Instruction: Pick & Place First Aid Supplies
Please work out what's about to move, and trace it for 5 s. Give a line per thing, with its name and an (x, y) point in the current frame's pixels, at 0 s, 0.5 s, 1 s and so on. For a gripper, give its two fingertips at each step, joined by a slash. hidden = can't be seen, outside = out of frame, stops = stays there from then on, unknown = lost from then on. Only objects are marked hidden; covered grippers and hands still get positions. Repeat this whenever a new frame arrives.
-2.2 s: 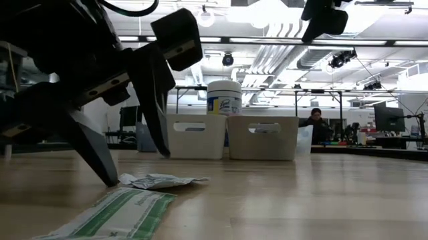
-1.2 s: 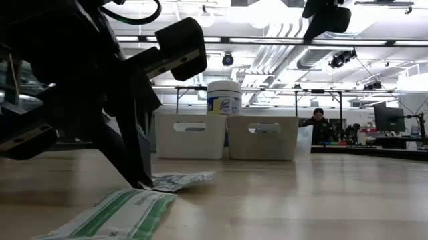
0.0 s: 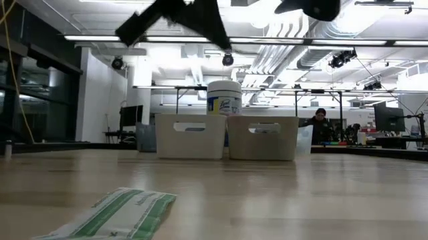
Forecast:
small white printed packet: (253, 49) hidden hidden hidden hidden (269, 41) (269, 64) (268, 97) hidden hidden hidden
robot's left gripper: (226, 52)/(226, 52) outside outside outside outside outside (157, 24)/(150, 27) (151, 57)/(140, 54) (147, 62)/(133, 54) (150, 66)/(133, 59) (160, 82)/(100, 58)
robot's right gripper: outside/(278, 15) outside outside outside outside outside (278, 59)/(278, 59) (272, 93)/(272, 93) (270, 104)/(271, 105) (275, 91)/(279, 97) (294, 44)/(296, 55)

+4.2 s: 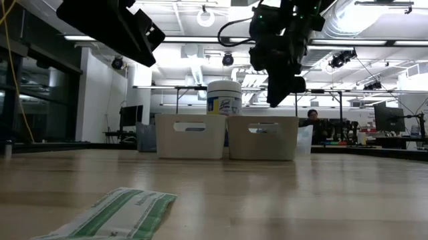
green-striped white packet: (115, 216) (115, 216) (115, 216) (109, 216) (99, 215) (89, 214) (151, 150) (246, 52) (276, 2) (290, 1) hidden
robot's left gripper: (149, 63)/(136, 55) (151, 74)/(111, 66) (182, 85)/(119, 66) (184, 122)/(106, 129) (169, 196)/(102, 236) outside outside (256, 22)/(256, 22) outside outside outside
robot's right gripper: (270, 103)/(272, 106) (283, 69)/(287, 79) (302, 32)/(304, 45) (328, 26)/(327, 40) (350, 14)/(346, 30) (362, 6)/(356, 24) (361, 5)/(356, 23) outside/(335, 15) outside outside outside

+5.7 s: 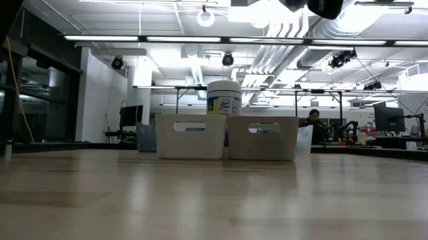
green-striped white packet: (293, 2) (289, 31) (285, 80) (278, 112) (278, 120) hidden hidden hidden hidden hidden hidden
robot's left gripper: outside outside (166, 18)/(162, 24) (154, 49)/(150, 46) (133, 72)/(131, 67) (131, 75)/(130, 70) (130, 76)/(128, 69) (129, 66)/(122, 56) (118, 46)/(106, 35) (109, 17)/(93, 11) (102, 58)/(84, 59)
robot's right gripper: (288, 5)/(288, 5) (294, 40)/(294, 40) (292, 87)/(292, 87) (286, 124)/(286, 124) (283, 128)/(283, 128) (276, 103)/(279, 107) (286, 21)/(288, 31) (301, 32)/(300, 46) (325, 28)/(321, 42) (331, 30)/(328, 43) (331, 31)/(327, 44)

